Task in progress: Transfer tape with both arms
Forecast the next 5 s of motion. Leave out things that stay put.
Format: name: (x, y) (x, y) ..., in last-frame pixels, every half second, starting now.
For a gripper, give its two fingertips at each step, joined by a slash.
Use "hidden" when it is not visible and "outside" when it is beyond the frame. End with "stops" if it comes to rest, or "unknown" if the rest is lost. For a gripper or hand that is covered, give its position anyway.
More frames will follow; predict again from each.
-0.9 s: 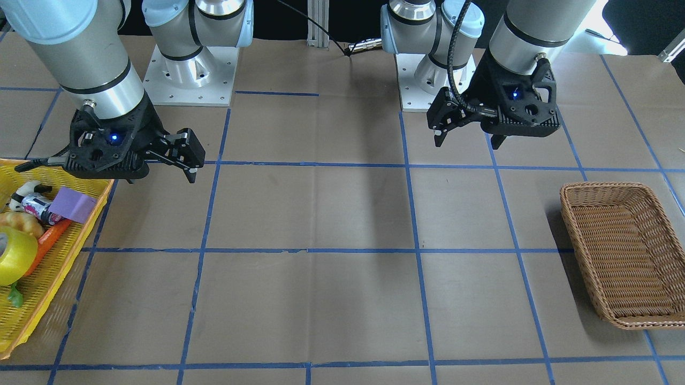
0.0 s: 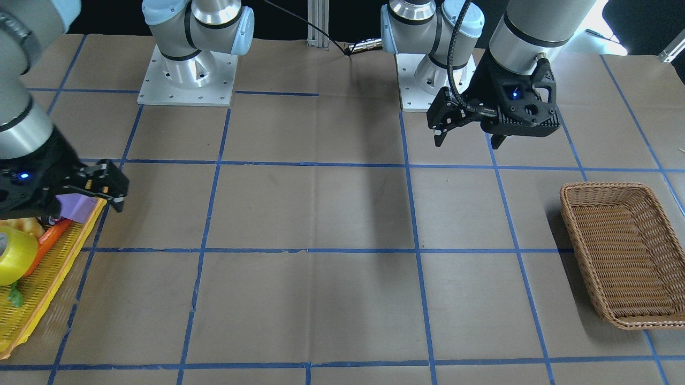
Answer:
yellow tape roll: (11, 256) (11, 256) (9, 252) (8, 247) (6, 243) (109, 224) (212, 205) (289, 208) (345, 211) stops
yellow woven basket: (39, 248) (39, 248) (40, 244) (43, 240) stops
purple block: (73, 204) (73, 204) (76, 207) (80, 210) stops
black and white toy animal: hidden (28, 194) (34, 192) (42, 191) (49, 189) stops
small labelled can: (41, 209) (41, 209) (46, 207) (52, 205) (59, 203) stops
robot's left gripper: (490, 145)/(439, 143) (490, 145)/(439, 143) (490, 145)/(439, 143) (490, 145)/(439, 143) (490, 145)/(439, 143) (491, 145)/(440, 143) (491, 145)/(440, 143) (491, 145)/(440, 143) (492, 146)/(440, 143) (485, 150)/(435, 149) (441, 167)/(395, 166)
robot's right gripper: (121, 208)/(64, 213) (30, 242)/outside (30, 241)/outside (37, 238)/(12, 242) (23, 234)/(15, 236) (65, 218)/(53, 219) (235, 191)/(224, 191) (339, 190)/(329, 189) (356, 208)/(333, 208) (247, 218)/(199, 227) (180, 212)/(131, 220)

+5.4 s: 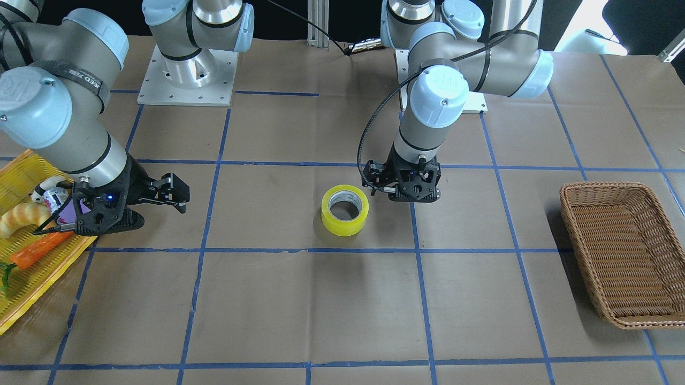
yellow tape roll: (345, 211) (345, 211) (346, 212) (365, 213) (488, 204) (574, 206) (610, 224) (620, 232) (620, 235) stops
robot's left gripper: (412, 193)/(373, 192) (380, 205)/(344, 204) (371, 209)/(350, 208) (379, 214)/(371, 214) (492, 208)/(483, 207) (621, 202)/(611, 201) (646, 225)/(637, 225) (667, 227)/(636, 224) (636, 207)/(591, 205) (518, 176)/(473, 182) (452, 156)/(403, 157)
robot's right gripper: (182, 209)/(135, 216) (169, 210)/(117, 217) (163, 198)/(107, 204) (170, 193)/(114, 197) (175, 192)/(119, 195) (186, 182)/(133, 181) (186, 169)/(133, 166) stops

